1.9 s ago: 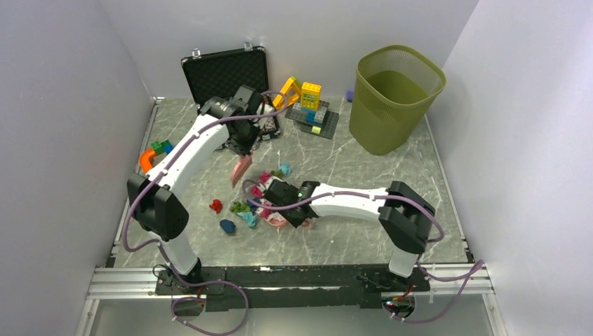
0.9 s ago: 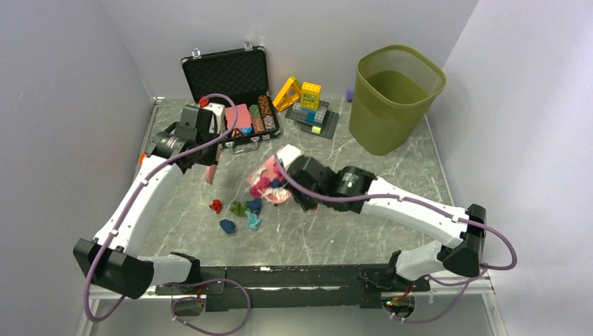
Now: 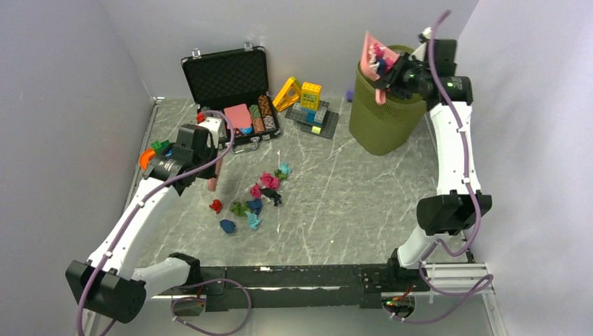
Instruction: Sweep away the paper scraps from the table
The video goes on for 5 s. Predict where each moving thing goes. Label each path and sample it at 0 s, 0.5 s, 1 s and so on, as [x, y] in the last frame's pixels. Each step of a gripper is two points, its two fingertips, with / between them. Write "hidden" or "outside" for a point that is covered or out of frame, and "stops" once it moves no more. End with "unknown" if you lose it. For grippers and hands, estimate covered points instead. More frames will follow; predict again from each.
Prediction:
pink hand brush: [215, 172] [213, 170] [221, 163] [229, 157] [248, 156] [264, 163] [252, 166] [226, 161] [225, 158] [242, 168] [257, 183]
pink dustpan: [378, 65] [389, 68] [385, 60] [380, 52] [360, 86] [344, 141] [321, 182] [302, 214] [291, 230] [283, 223] [278, 218]
light blue paper scrap: [253, 221] [253, 221] [253, 221] [253, 221] [253, 221] [253, 221] [254, 222] [255, 222] [254, 222] [250, 221] [248, 234]
small green paper scrap: [280, 174] [280, 174] [280, 174] [280, 174] hidden hidden [258, 179] [255, 180] [253, 180] hidden hidden
small light blue paper scrap: [284, 168] [284, 168] [284, 168] [284, 168] hidden hidden hidden hidden [245, 173] hidden hidden
magenta paper scrap: [270, 180] [270, 180] [270, 180] [270, 180] [269, 181] [267, 183] [258, 190] [253, 193] [253, 192] [252, 191] [264, 208]
magenta paper scrap: [256, 190] [256, 190] [256, 190] [256, 190] [256, 190] [256, 190] [250, 197] [247, 200] [247, 200] [247, 200] [256, 209]
dark blue paper scrap: [255, 205] [255, 205] [255, 205] [255, 205] [255, 205] [255, 205] [253, 210] [252, 213] [252, 212] [251, 212] [258, 223]
black paper scrap: [271, 196] [271, 196] [271, 196] [271, 196] [271, 196] [271, 196] [266, 199] [262, 201] [261, 201] [260, 201] [268, 214]
white, magenta and blue paper scraps: [380, 59] [397, 76] hidden hidden hidden hidden hidden hidden hidden hidden hidden
robot's left gripper: [211, 167]/[212, 167] [209, 165]/[210, 166] [207, 165]/[209, 165] [215, 160]/[216, 161] [264, 145]/[265, 145] [279, 157]/[280, 157] [240, 165]/[241, 165] [204, 153]/[205, 153] [241, 136]/[241, 136] [251, 154]/[251, 155] [264, 175]/[265, 175]
robot's right gripper: [374, 85]/[379, 88] [384, 83]/[382, 88] [392, 72]/[389, 76] [384, 73]/[383, 77] [339, 126]/[343, 127] [347, 178]/[352, 179] [332, 199]/[337, 198] [310, 232]/[314, 229] [311, 241]/[316, 236] [299, 229]/[303, 225] [295, 225]/[298, 220]

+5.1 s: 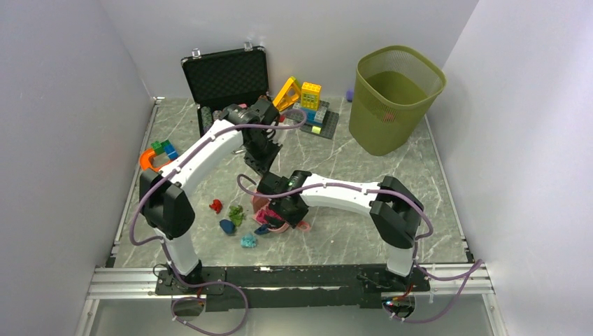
pink hand brush: [261, 188] [245, 162] [220, 160] [213, 167] [214, 169] [216, 171] stops
pink dustpan: [277, 216] [285, 212] [281, 191] [310, 120] [367, 77] [400, 67] [408, 63] [416, 53] [416, 45] [413, 55] [428, 58]
magenta paper scrap: [271, 217] [275, 206] [275, 183] [312, 113] [375, 67] hidden hidden hidden hidden hidden hidden
magenta paper scrap: [262, 215] [267, 210] [265, 187] [295, 112] [373, 71] hidden hidden hidden hidden hidden hidden
dark blue paper scrap: [262, 229] [268, 224] [264, 204] [289, 127] [356, 71] [398, 69] [410, 69] [415, 60] [411, 55] [398, 67] hidden
black paper scrap: [273, 222] [278, 215] [276, 195] [305, 124] [373, 79] hidden hidden hidden hidden hidden hidden
robot's left gripper: [265, 177]/[266, 178] [252, 155]/[253, 156] [208, 151]/[209, 151] [206, 161]/[207, 161] [209, 164]/[210, 164] stops
robot's right gripper: [294, 225]/[298, 221] [301, 222]/[305, 218] [303, 208]/[307, 203] [313, 140]/[319, 138] [373, 88]/[378, 91] [397, 84]/[396, 90] [403, 73]/[400, 78] [406, 72]/[402, 77] [421, 45]/[421, 51] [388, 93]/[393, 95] [404, 83]/[411, 85]

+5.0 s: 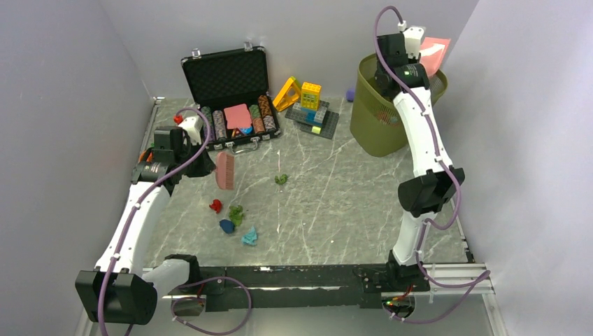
pink hand brush: [221, 171] [221, 171] [222, 171] [227, 169] [257, 162] [285, 172] [258, 188] [248, 226] [243, 224] [215, 197] [181, 209]
pink dustpan: [429, 58] [390, 59] [400, 59] [400, 68] [323, 125] [328, 152] [325, 156] [322, 158] stops
dark blue paper scrap: [227, 226] [227, 226] [227, 226] [227, 226] [227, 226] [227, 226] [227, 226] [227, 226] [225, 225] [200, 225] [203, 223]
green paper scrap: [236, 215] [236, 215] [236, 215] [236, 215] [236, 215] [236, 215] [236, 215] [236, 215] [234, 214] [235, 193] [236, 193]
light blue paper scrap: [249, 238] [249, 238] [249, 238] [249, 238] [249, 238] [249, 238] [249, 238] hidden hidden [225, 204] [226, 204]
small green paper scrap: [281, 179] [281, 179] [281, 179] [281, 179] [281, 179] [280, 180] hidden [252, 190] stops
robot's left gripper: [213, 166]/[214, 166] [214, 166]/[215, 166] [214, 166]/[215, 166] [216, 166]/[217, 166] [251, 154]/[252, 154] [277, 164]/[278, 164] [238, 173]/[239, 173] [240, 215]/[241, 215] [239, 212]/[240, 212] [218, 181]/[219, 182] [182, 197]/[183, 196]
robot's right gripper: [404, 82]/[410, 84] [379, 89]/[384, 87] [402, 84]/[407, 82] [393, 88]/[399, 87] [336, 147]/[342, 145] [338, 174]/[344, 173] [336, 178]/[342, 177] [333, 181]/[339, 179] stops

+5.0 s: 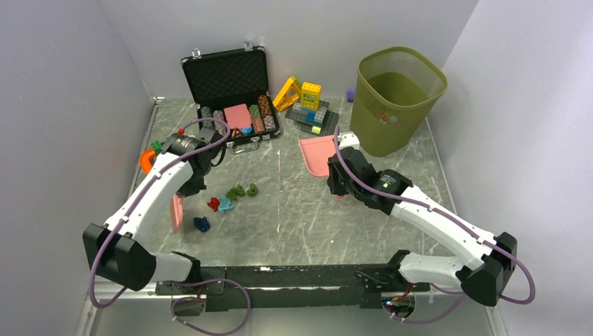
pink hand brush: [178, 210] [220, 203] [212, 180] [226, 170] [234, 174] [243, 177] [251, 180] [261, 183] [241, 172] [225, 170] [226, 181]
pink dustpan: [320, 160] [320, 162] [309, 180] [292, 221] [280, 215] [268, 209] [266, 207] [272, 211] [276, 212] [298, 177] [350, 97]
red paper scrap: [213, 203] [225, 198] [239, 188] [239, 189] [242, 191] [244, 193] [252, 196] [266, 204] [273, 201] [298, 165] [356, 90]
dark blue paper scrap: [201, 224] [229, 212] [240, 201] [240, 201] [241, 202] [241, 202] [249, 205] [262, 213] [270, 215] [293, 179] [346, 93]
green paper scrap: [235, 193] [239, 190] [246, 179] [247, 179] [250, 184] [253, 189] [254, 191] hidden [284, 200] [283, 198] hidden
light blue paper scrap: [225, 204] [234, 200] [250, 191] [250, 191] [253, 194] [255, 197] [263, 203] [276, 212] [284, 216] [307, 182] [354, 102]
robot's left gripper: [181, 195]/[183, 195] [217, 188]/[218, 188] [210, 167]/[211, 167] [228, 157]/[229, 158] [239, 160]/[240, 160] [247, 166]/[248, 167] [255, 172]/[256, 172] [263, 170]/[264, 171] [241, 155]/[241, 155] [214, 169]/[215, 169] [217, 177]/[218, 178]
robot's right gripper: [330, 181]/[336, 180] [331, 183]/[337, 182] [324, 199]/[329, 196] [311, 231]/[315, 227] [292, 226]/[296, 222] [284, 219]/[287, 215] [284, 214]/[288, 209] [290, 217]/[293, 213] [299, 224]/[302, 219] [297, 194]/[302, 190] [335, 100]/[341, 99]

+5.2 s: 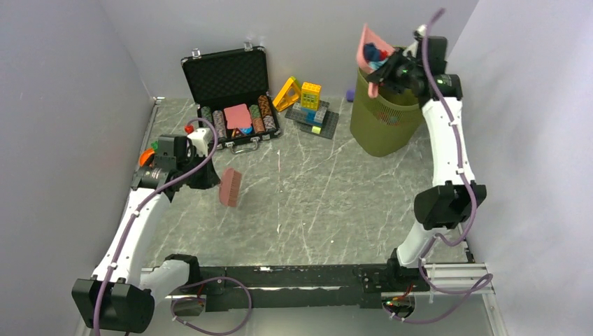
pink hand brush: [226, 186] [230, 190] [231, 188] [232, 189] [231, 187] [230, 185] [235, 185] [254, 177] [266, 173] [263, 177] [260, 180]
pink dustpan: [375, 58] [392, 51] [394, 58] [384, 44] [326, 110] [307, 161] [315, 174] stops
robot's left gripper: [218, 180]/[219, 180] [222, 184]/[223, 184] [223, 183]/[224, 183] [223, 184]/[224, 184] [222, 183]/[223, 183] [221, 182]/[222, 182] [220, 182]/[221, 182] [244, 175]/[245, 175] [241, 163]/[255, 155] [206, 163]/[230, 161] [201, 184]/[225, 182]
robot's right gripper: [367, 79]/[372, 82] [381, 63]/[380, 69] [385, 67]/[381, 72] [381, 59]/[378, 64] [297, 121]/[301, 123] [318, 187]/[323, 186] [313, 185]/[339, 179] [332, 185]/[359, 183] [332, 181]/[359, 179] [338, 176]/[366, 176] [349, 180]/[376, 183]

